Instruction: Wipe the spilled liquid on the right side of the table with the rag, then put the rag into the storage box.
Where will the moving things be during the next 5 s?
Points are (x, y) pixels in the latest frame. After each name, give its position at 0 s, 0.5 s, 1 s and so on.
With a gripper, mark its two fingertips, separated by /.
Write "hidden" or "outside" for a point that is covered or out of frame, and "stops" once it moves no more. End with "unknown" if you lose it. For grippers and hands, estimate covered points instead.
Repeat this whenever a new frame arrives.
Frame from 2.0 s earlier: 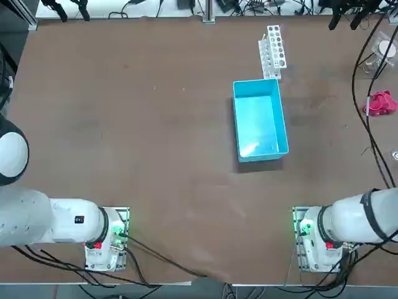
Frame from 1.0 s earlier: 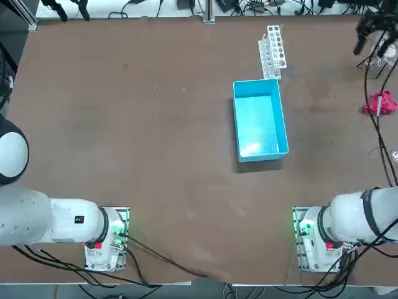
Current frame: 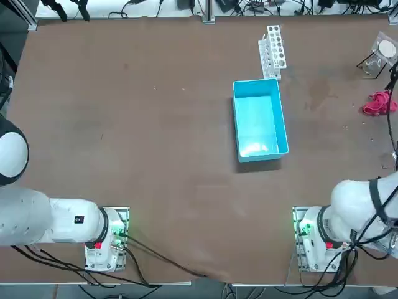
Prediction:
pink rag: (381, 104) (381, 104) (381, 104) (381, 104) (381, 104) (381, 104) (381, 104) (381, 104) (382, 103) (376, 97) (336, 91)
right gripper: (386, 90)/(397, 95) (381, 93)/(394, 105) (377, 94)/(390, 108) (378, 96)/(390, 108) (382, 101)/(392, 113) (381, 100)/(389, 112) (382, 100)/(388, 109) (384, 100)/(388, 105) (384, 91)/(386, 93) (356, 73)/(360, 75) (305, 70)/(308, 72)

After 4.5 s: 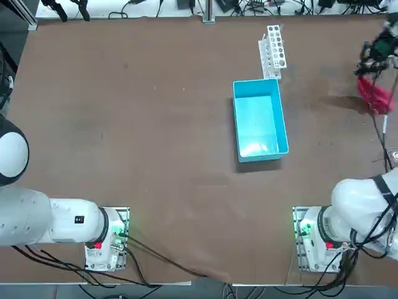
pink rag: (376, 97) (336, 91) (309, 86) (305, 90) (301, 93) (295, 97) (308, 101) (329, 107) (362, 119) (374, 118) (362, 113)
right gripper: (356, 73)/(360, 75) (305, 70)/(308, 72) (280, 67)/(283, 69) (283, 71)/(286, 73) (286, 75)/(289, 76) (292, 80)/(295, 82) (330, 93)/(333, 95) (370, 107)/(374, 108) outside outside outside

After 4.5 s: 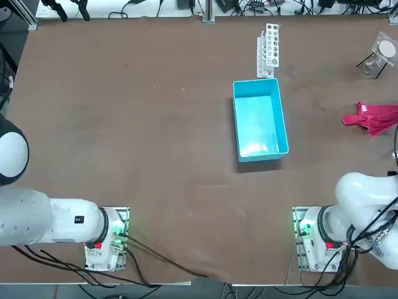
pink rag: (374, 118) (362, 113) (351, 108) (339, 103) (322, 95) (318, 93) (320, 96) (322, 98) (328, 103) (336, 109) (344, 115)
right gripper: outside outside outside (307, 85)/(310, 86) (288, 77)/(291, 78) (284, 74)/(287, 75) (293, 89)/(296, 90) (301, 103)/(305, 105) (322, 113)/(325, 114) (346, 121)/(349, 121) (370, 128)/(373, 129)

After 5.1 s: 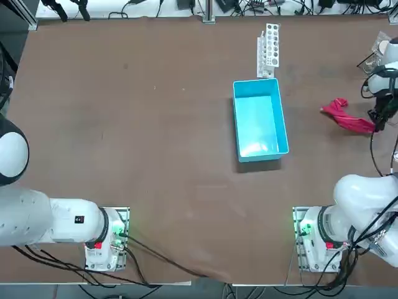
pink rag: (346, 116) (348, 113) (350, 110) (348, 104) (334, 92) (319, 80) (306, 74) (305, 79) (306, 85) (307, 83) (310, 80)
right gripper: (376, 130)/(379, 131) (371, 110)/(374, 111) (366, 91)/(370, 92) (357, 73)/(360, 74) (333, 59)/(336, 60) (309, 45)/(312, 46) (294, 43)/(296, 46) (294, 60)/(298, 62) (300, 69)/(303, 71) (307, 62)/(311, 64) (321, 49)/(325, 51)

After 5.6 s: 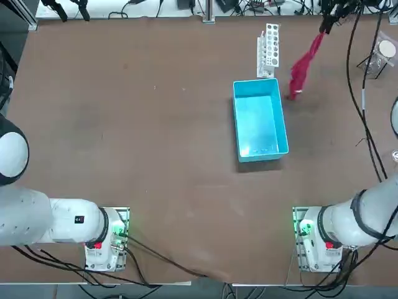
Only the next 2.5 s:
pink rag: (303, 67) (301, 71) (292, 81) (277, 97) (261, 112) (253, 120)
right gripper: (322, 32)/(326, 33) (314, 30)/(319, 33) (309, 30)/(318, 34) (306, 32)/(321, 36) (304, 33)/(324, 39) (302, 34)/(326, 40)

